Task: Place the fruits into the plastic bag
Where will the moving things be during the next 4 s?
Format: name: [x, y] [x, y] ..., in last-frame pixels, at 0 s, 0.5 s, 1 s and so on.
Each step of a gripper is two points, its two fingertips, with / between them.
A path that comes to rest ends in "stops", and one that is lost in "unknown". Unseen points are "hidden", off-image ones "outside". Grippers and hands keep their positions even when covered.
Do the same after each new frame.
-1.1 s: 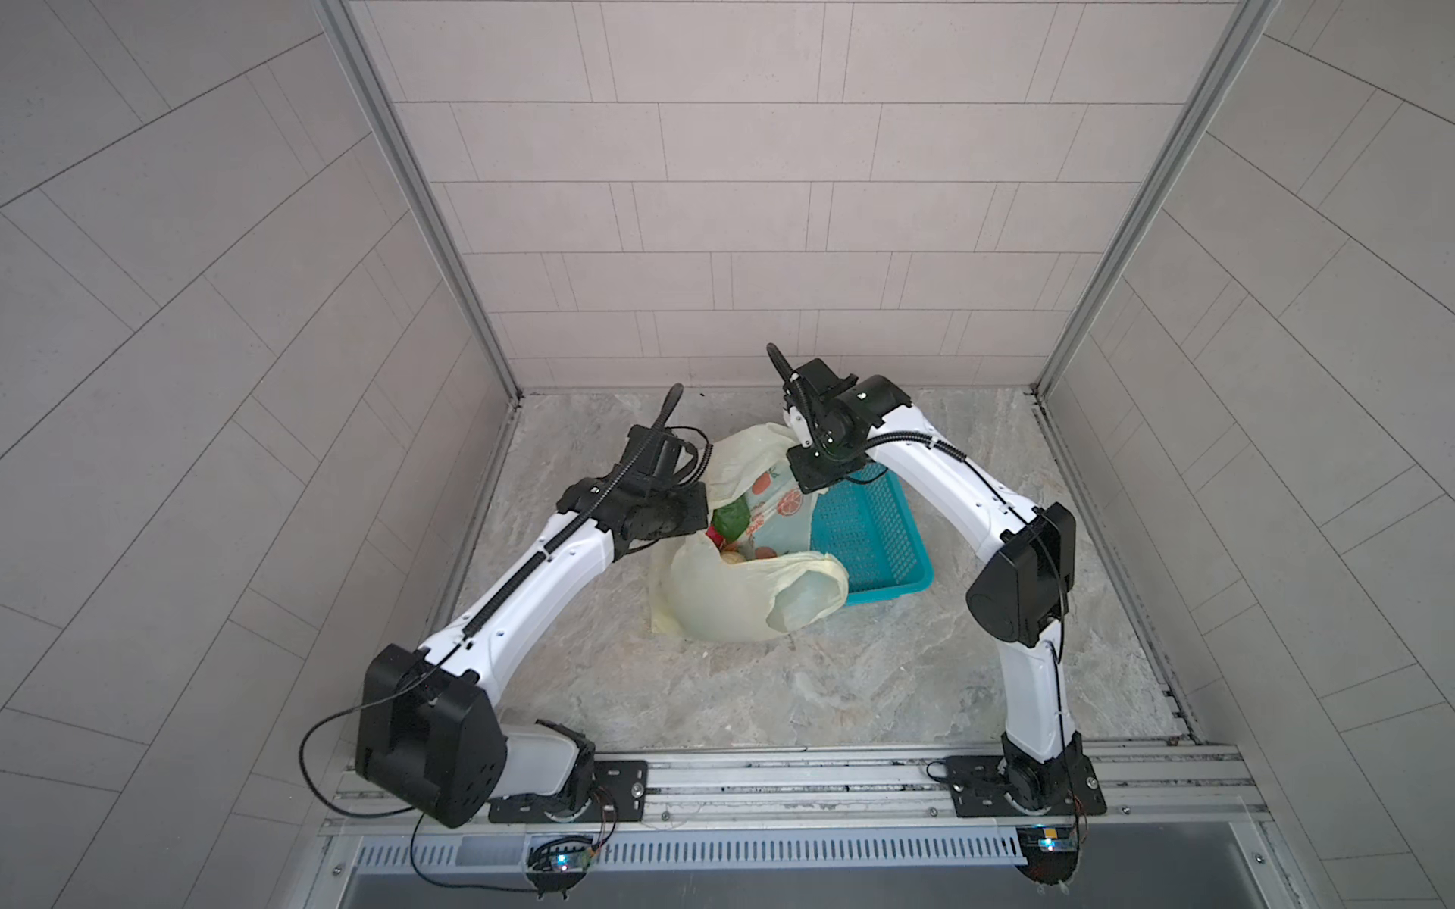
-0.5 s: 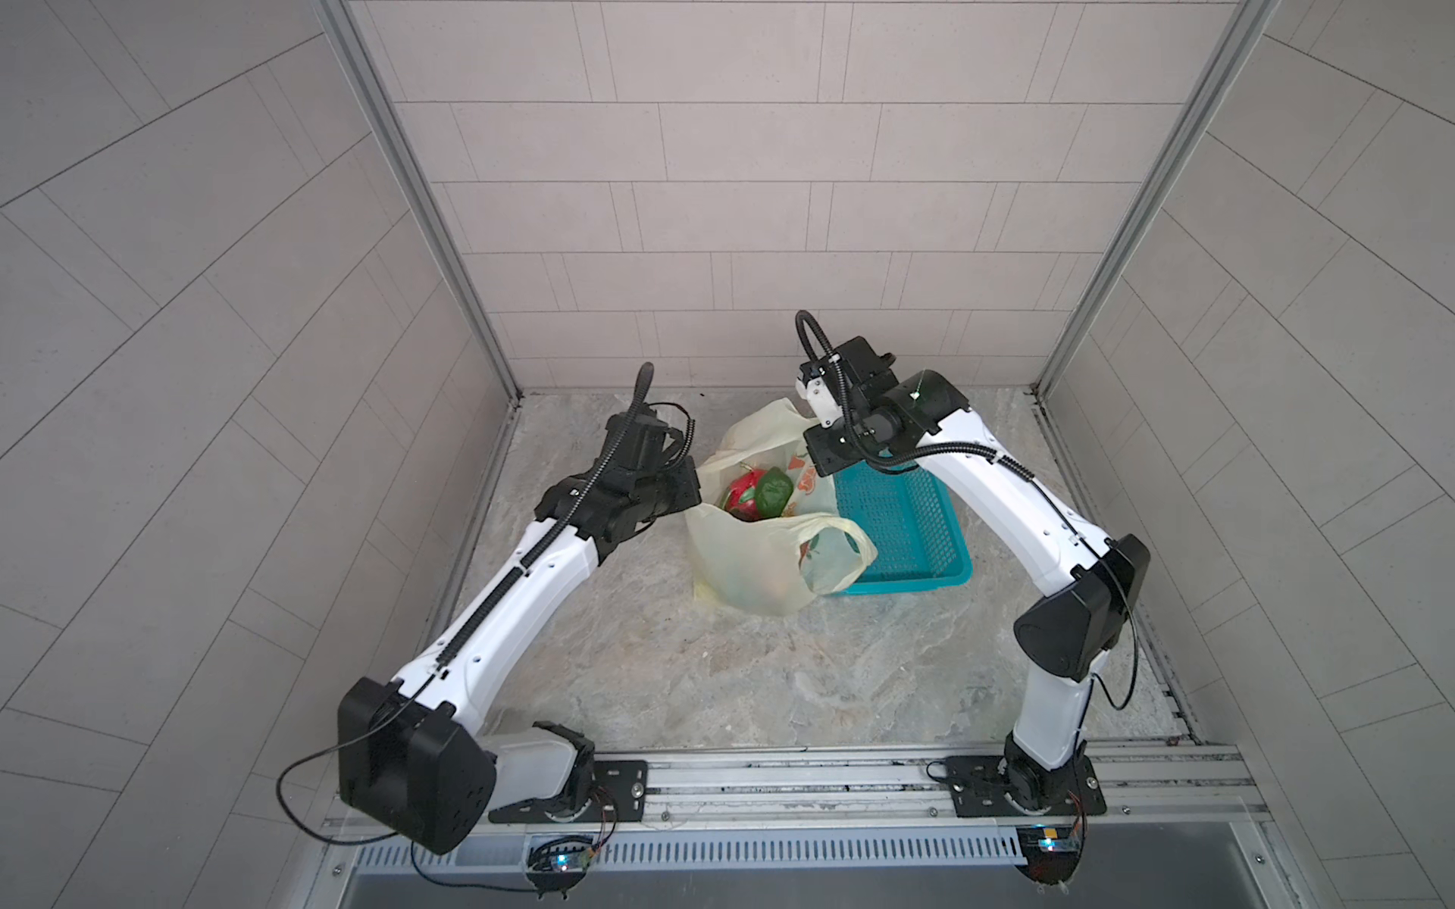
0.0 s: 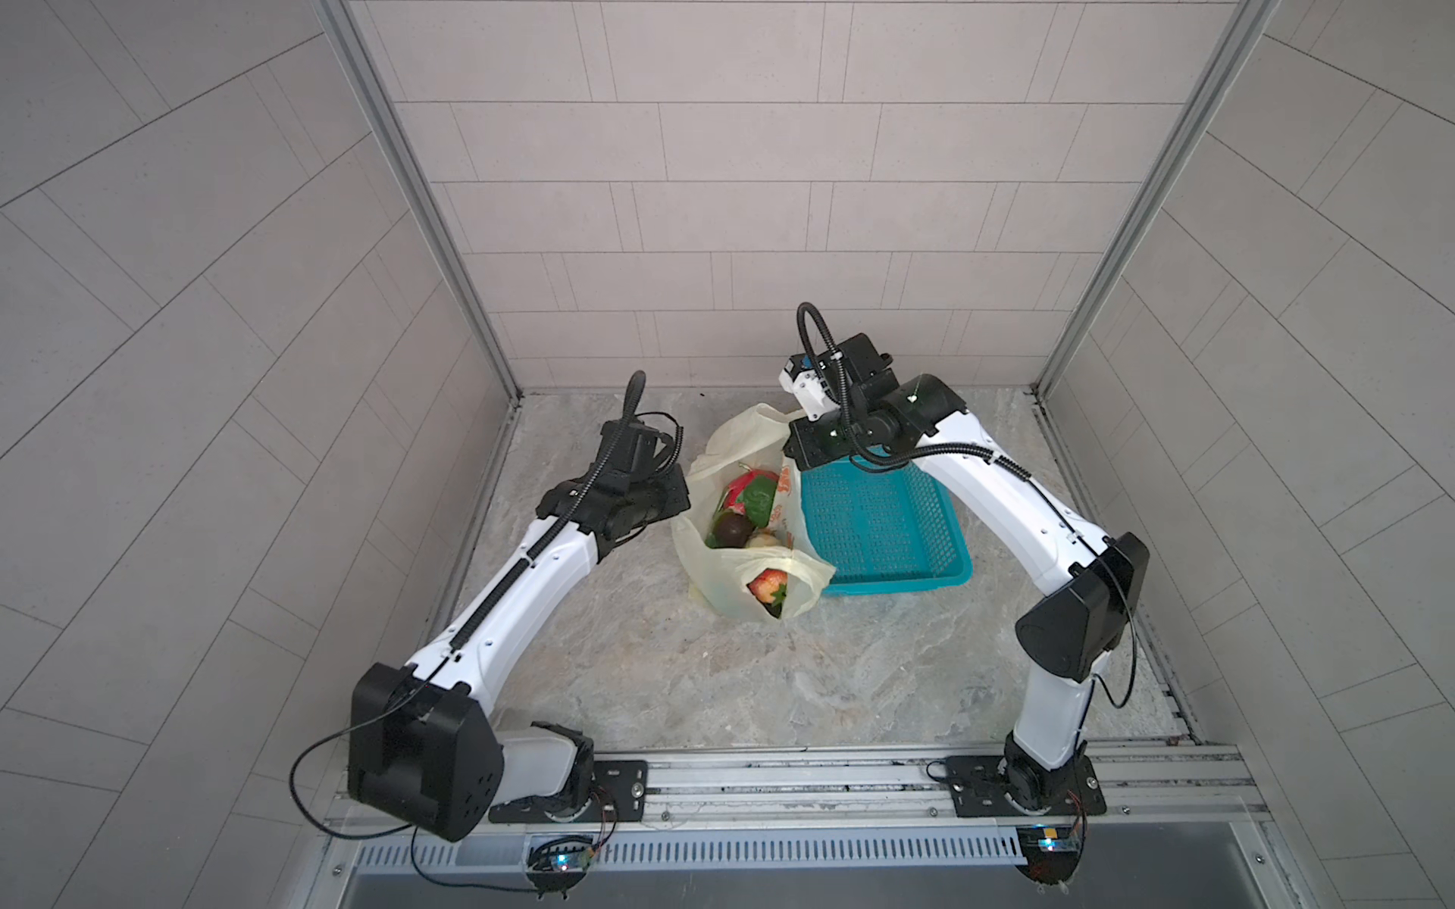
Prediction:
cream plastic bag: [748, 514] [770, 521] stops
green avocado: [759, 500] [775, 509] stops
left gripper: [684, 507]/[680, 514] [721, 497]/[716, 508] [690, 461]/[692, 477] [552, 488]/[581, 493] [493, 551]/[534, 557] [539, 512]/[601, 513] [566, 512]/[633, 516] stops
right gripper: [787, 423]/[791, 432] [818, 439]/[818, 453] [836, 454]/[833, 475] [920, 464]/[938, 494] [944, 517]/[1014, 523] [947, 501]/[1014, 504] stops

